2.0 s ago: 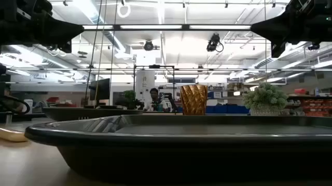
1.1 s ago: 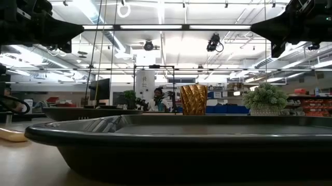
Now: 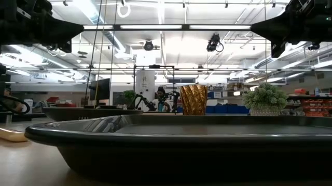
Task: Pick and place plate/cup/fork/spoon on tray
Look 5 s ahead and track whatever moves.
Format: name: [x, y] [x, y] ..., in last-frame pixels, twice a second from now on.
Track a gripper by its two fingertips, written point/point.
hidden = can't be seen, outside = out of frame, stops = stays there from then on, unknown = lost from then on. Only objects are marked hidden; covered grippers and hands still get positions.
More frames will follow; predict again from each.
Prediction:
amber textured cup: [194, 101] [194, 101] [194, 101] [194, 101] [194, 101] [194, 101] [194, 101] [193, 101] [195, 96] [214, 82] [228, 75]
left gripper: [85, 29]/[84, 27] [90, 18]/[89, 16] [119, 34]/[117, 32] [152, 54]/[154, 52] [184, 74]/[189, 71] [182, 83]/[189, 78] [180, 89]/[188, 86] [179, 93]/[186, 91] [183, 90]/[188, 88] [201, 76]/[207, 73] [215, 68]/[223, 64]

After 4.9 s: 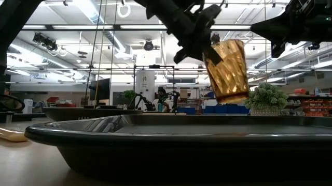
amber textured cup: [227, 71] [231, 86] [235, 96] [235, 96] [243, 96] [265, 96] [282, 96] [286, 97] [292, 98] [297, 99] [298, 99]
left gripper: [214, 66]/[221, 62] [218, 74]/[227, 71] [225, 63]/[233, 59] [203, 80]/[207, 78] [219, 111]/[223, 109] [243, 116]/[247, 114] [265, 114]/[268, 112] [276, 115]/[280, 112] [279, 114]/[282, 112] [281, 114]/[284, 112] [239, 100]/[242, 98]

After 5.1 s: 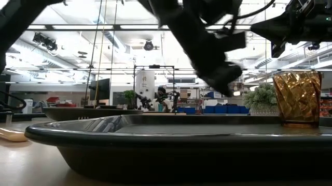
dark round plate: [92, 114] [92, 114] [92, 114] [92, 114] [92, 114] [103, 114] [103, 114] [109, 113] [115, 112] [123, 108] [141, 92]
left gripper: [228, 97]/[232, 95] [151, 82]/[154, 81] [106, 91]/[109, 90] [94, 98]/[99, 97] [87, 111]/[98, 107] [87, 111]/[94, 109] [89, 112]/[92, 110] [91, 110]/[94, 109] [94, 109]/[97, 108] [99, 105]/[102, 104] [115, 90]/[118, 89]

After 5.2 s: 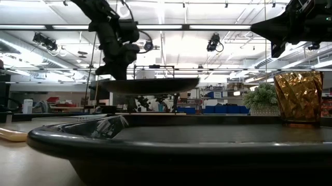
amber textured cup: [299, 99] [299, 99] [299, 99] [299, 99] [299, 99] [299, 99] [299, 99] [299, 99] [299, 99] [296, 99] [290, 98]
dark round plate: [149, 86] [218, 82] [265, 97] [276, 111] [280, 118] [299, 117] [304, 117] [310, 117] [318, 117] [312, 117] [290, 117]
black rectangular tray: [205, 151] [205, 151] [205, 151] [205, 151] [205, 151] [205, 151] [205, 151] [205, 151] [205, 151] [202, 147] [195, 138]
left gripper: [121, 84]/[125, 83] [163, 85]/[170, 82] [201, 97]/[209, 94] [201, 104]/[207, 102] [183, 102]/[186, 101] [206, 109]/[211, 107] [201, 121]/[205, 120] [180, 122]/[183, 121] [157, 119]/[160, 118] [142, 120]/[145, 120] [142, 124]/[145, 123]

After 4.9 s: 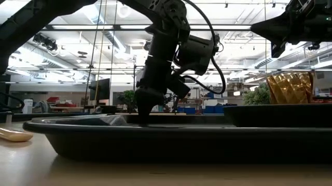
pink fork: [52, 127] [52, 127] [52, 127] [52, 127] [52, 127] [52, 127] [52, 127] [52, 127] [51, 129] [51, 118] [64, 106]
pale orange spoon: [10, 134] [10, 134] [10, 134] [10, 134] [10, 134] [10, 134] [10, 134] [10, 134] [5, 133] [7, 114] [13, 105]
left gripper: [142, 126]/[145, 126] [143, 115]/[146, 114] [140, 102]/[143, 102] [116, 102]/[120, 101] [90, 107]/[98, 107] [80, 113]/[90, 113] [74, 119]/[86, 119] [70, 126]/[82, 126] [70, 128]/[77, 128] [67, 117]/[71, 117] [78, 105]/[82, 105]

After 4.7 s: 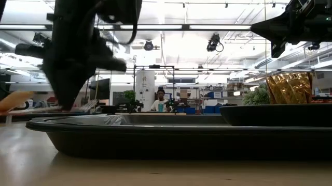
pink fork: [50, 110] [73, 103] [123, 98] [173, 106] [186, 115] [184, 120] [182, 126] stops
pale orange spoon: [10, 102] [15, 107] [17, 121] [17, 129] stops
left gripper: [64, 110]/[68, 110] [87, 102]/[90, 102] [130, 97]/[133, 96] [172, 104]/[177, 102] [183, 114]/[189, 111] [179, 119]/[188, 116] [175, 125]/[186, 120] [126, 112]/[138, 108] [32, 106]/[50, 104] [25, 109]/[40, 109] [30, 115]/[40, 112]

